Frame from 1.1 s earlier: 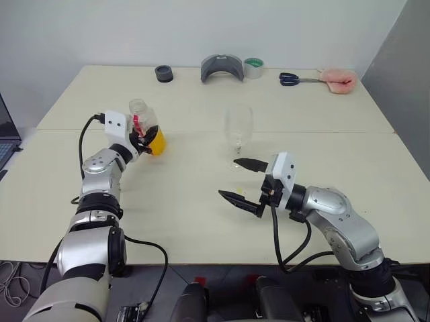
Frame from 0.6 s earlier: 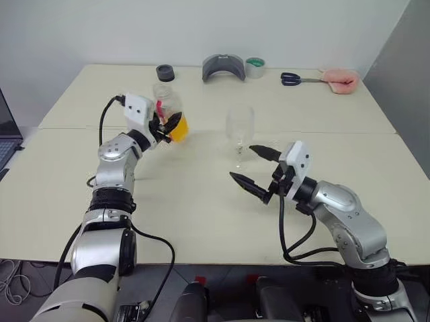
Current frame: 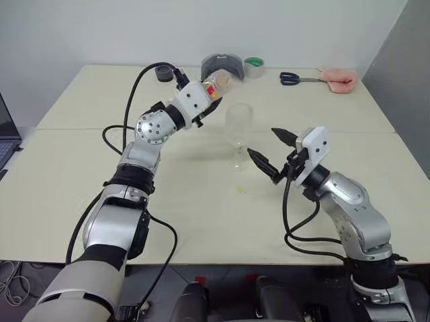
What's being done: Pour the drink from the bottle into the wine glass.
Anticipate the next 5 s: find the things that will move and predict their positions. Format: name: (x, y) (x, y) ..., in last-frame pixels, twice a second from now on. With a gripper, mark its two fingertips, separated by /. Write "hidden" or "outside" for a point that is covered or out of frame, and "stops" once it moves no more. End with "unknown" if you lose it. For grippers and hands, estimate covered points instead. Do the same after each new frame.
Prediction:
clear bottle of orange drink: (206, 96) (208, 89) (211, 85) (212, 78) (212, 78) (211, 75) (211, 72) (211, 70) (212, 69) (212, 68) (213, 66)
left gripper: (222, 98)/(196, 83) (214, 74)/(208, 100) (220, 72)/(210, 96) (219, 66)/(209, 91) (218, 67)/(208, 91) (217, 63)/(208, 88) (218, 60)/(208, 85) (218, 57)/(208, 82) (219, 56)/(209, 82) (219, 55)/(209, 80) (219, 52)/(210, 78)
right gripper: (271, 129)/(247, 148) (272, 127)/(249, 148) (284, 127)/(263, 150) (286, 124)/(265, 148) (286, 124)/(265, 148) (286, 126)/(264, 149) (283, 128)/(262, 152) (282, 131)/(260, 154) (280, 134)/(259, 157) stops

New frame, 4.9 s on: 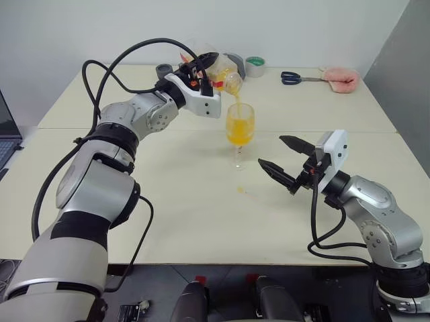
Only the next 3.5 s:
clear bottle of orange drink: (213, 66) (213, 64) (213, 64) (212, 67) (192, 69) (153, 123) (150, 128) (149, 132)
left gripper: (219, 53)/(210, 78) (220, 50)/(210, 76) (220, 50)/(210, 76) (217, 49)/(211, 77) (204, 76)/(179, 64) (163, 120)/(138, 119) (162, 128)/(137, 126) (167, 137)/(135, 135)
right gripper: (279, 137)/(258, 160) (278, 138)/(257, 160) (278, 138)/(257, 160) (276, 138)/(254, 160) (273, 133)/(249, 156) (244, 143)/(226, 174) (236, 143)/(219, 175) (232, 144)/(216, 175)

